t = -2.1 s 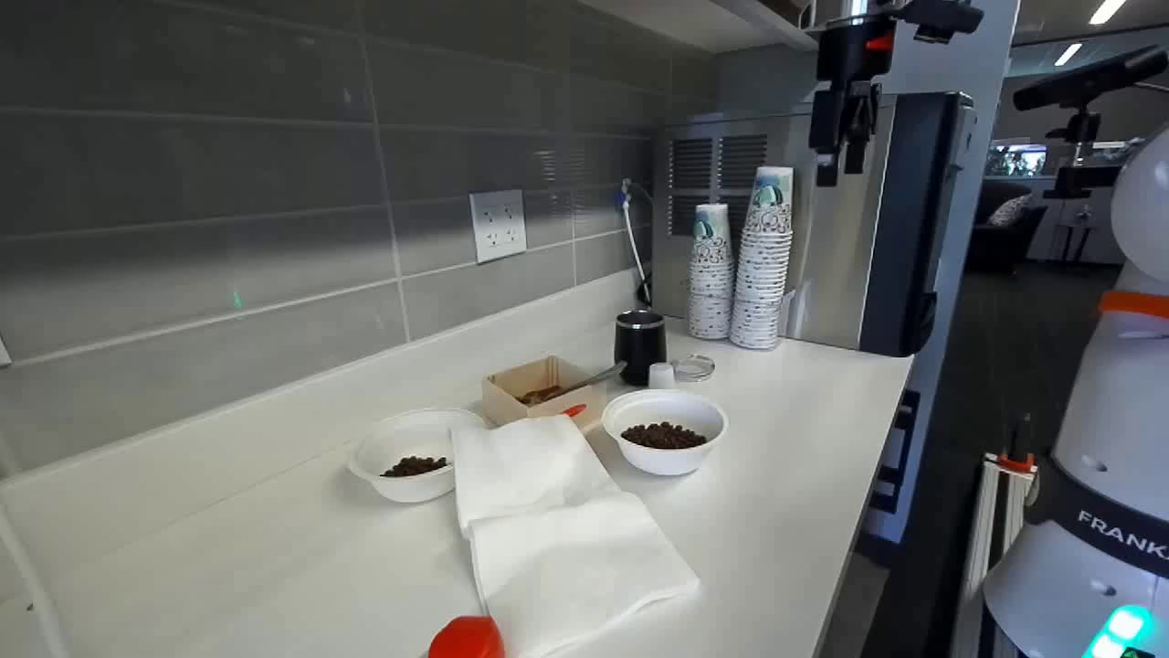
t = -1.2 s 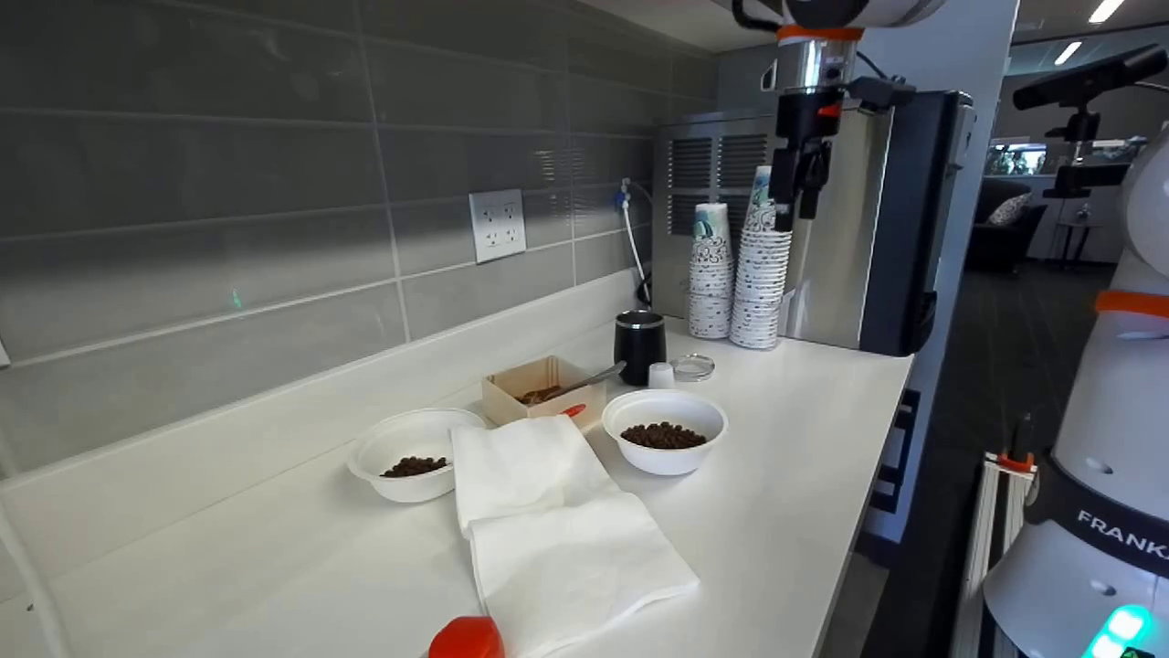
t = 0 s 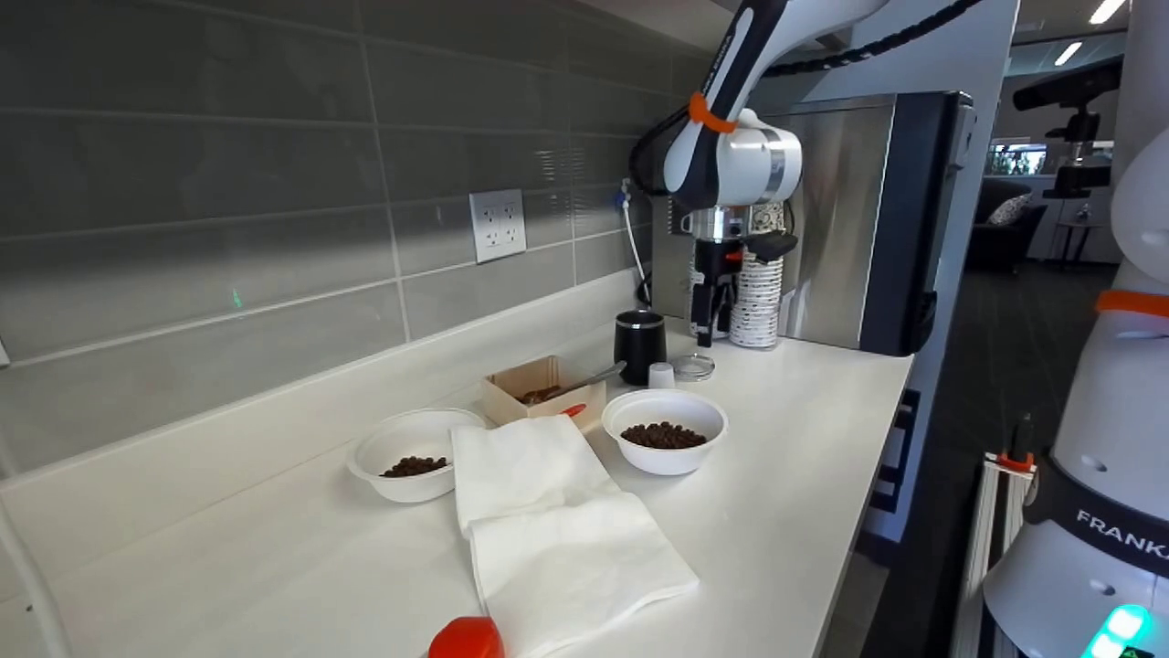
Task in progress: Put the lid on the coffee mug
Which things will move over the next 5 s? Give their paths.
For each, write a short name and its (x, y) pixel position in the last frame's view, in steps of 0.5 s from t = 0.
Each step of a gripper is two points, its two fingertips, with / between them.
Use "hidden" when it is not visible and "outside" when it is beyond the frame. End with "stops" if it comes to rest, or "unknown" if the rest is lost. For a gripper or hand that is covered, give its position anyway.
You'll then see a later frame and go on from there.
gripper: (722, 331)/(705, 346) (713, 344)/(697, 359) (706, 357)/(691, 373) (706, 362)/(692, 377) (706, 359)/(690, 375) (708, 360)/(692, 376) (713, 370)/(697, 387) (710, 372)/(701, 383) (711, 370)/(703, 379) (710, 343)/(695, 362) (693, 342)/(685, 360)

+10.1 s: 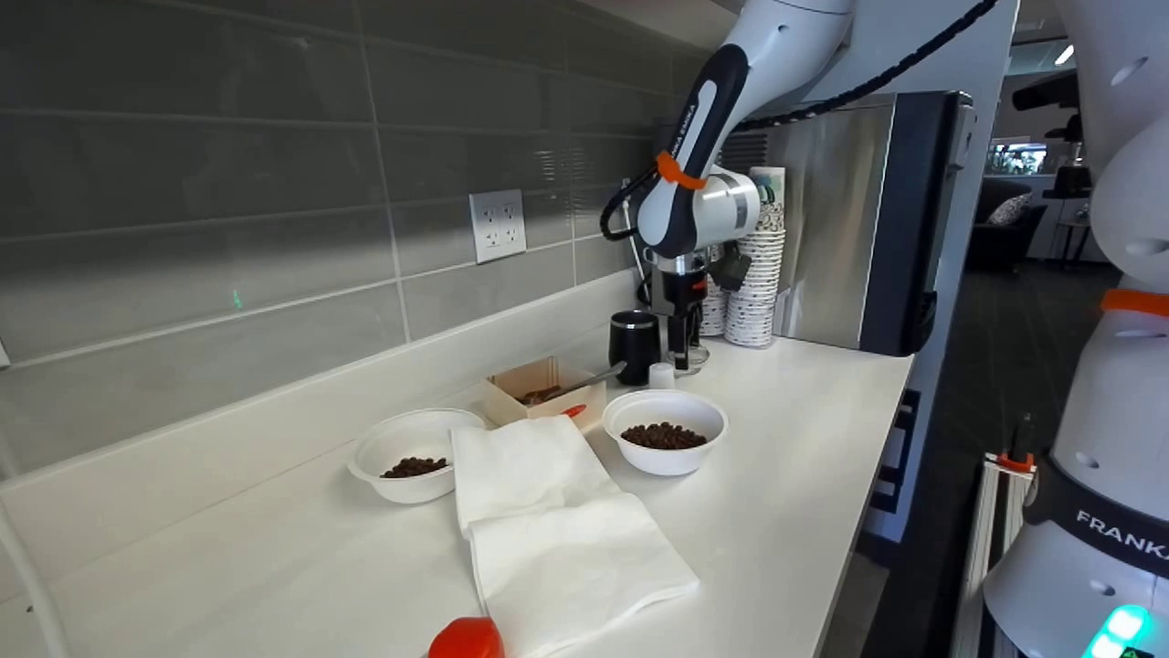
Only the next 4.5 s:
clear plastic lid: (685, 356) (684, 324) (683, 291) (659, 294) (649, 296) (644, 304) (637, 311) stops
gripper: (692, 349)/(682, 368) (698, 314)/(685, 332) (692, 286)/(678, 304) (664, 285)/(652, 303) (654, 289)/(642, 306) (651, 298)/(640, 315) stops

